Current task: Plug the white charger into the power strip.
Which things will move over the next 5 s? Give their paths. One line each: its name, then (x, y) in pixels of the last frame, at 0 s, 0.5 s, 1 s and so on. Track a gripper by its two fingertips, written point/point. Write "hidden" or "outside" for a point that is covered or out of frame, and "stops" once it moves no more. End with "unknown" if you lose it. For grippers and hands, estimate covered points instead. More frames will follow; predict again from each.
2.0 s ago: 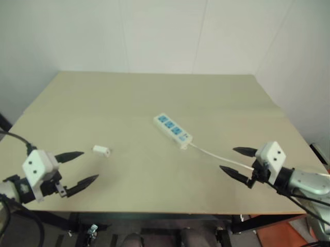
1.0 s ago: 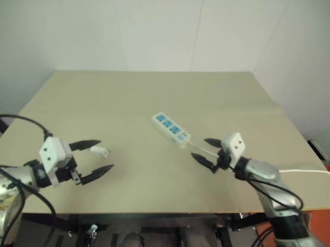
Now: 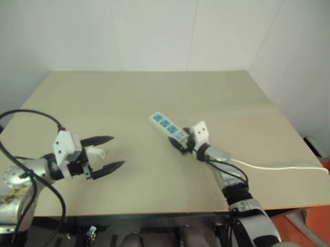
white power strip with blue sockets: (168, 129) (168, 129) (163, 129) (160, 135) (153, 151) (149, 170) (146, 170) stops
white charger: (95, 153) (95, 153) (91, 155) (91, 155) (91, 155) (91, 155) (91, 155) (91, 155) (91, 155) (94, 153) (112, 146)
left gripper: (114, 138)/(125, 161) (115, 138)/(126, 161) (115, 138)/(126, 162) (112, 139)/(122, 163) (105, 138)/(113, 163) (93, 135)/(90, 161) (91, 134)/(81, 156) (91, 143)/(83, 164) (98, 148)/(91, 168) (102, 150)/(100, 159) (121, 146)/(117, 154)
right gripper: (183, 128)/(168, 137) (183, 131)/(168, 140) (180, 131)/(164, 140) (177, 136)/(163, 146) (173, 148)/(162, 163) (169, 160)/(164, 180) (164, 160)/(161, 181) stops

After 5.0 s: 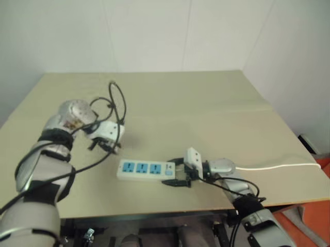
white charger: (112, 146) (161, 134) (161, 152) (157, 162) (156, 163) (155, 164) (156, 166) (157, 168) (156, 169) stops
left gripper: (121, 146)/(117, 154) (169, 125)/(169, 134) (170, 142)/(170, 152) (165, 151)/(166, 160) (163, 153)/(164, 162) (162, 155)/(162, 164) (163, 157)/(164, 166) (164, 158)/(164, 167) (163, 160)/(164, 169) (163, 162)/(163, 171) (162, 163)/(162, 171)

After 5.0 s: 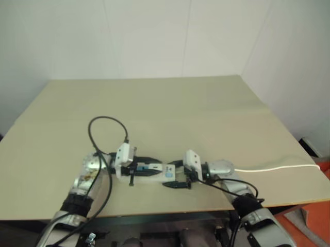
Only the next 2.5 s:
left gripper: (162, 163)/(162, 171) (157, 165)/(158, 180) (159, 163)/(157, 185) (145, 150)/(142, 174) (112, 153)/(110, 179) (91, 161)/(91, 188)
right gripper: (167, 164)/(162, 184) (167, 164)/(161, 184) (166, 164)/(161, 184) (169, 163)/(165, 185) (204, 159)/(201, 180) (226, 156)/(221, 178)

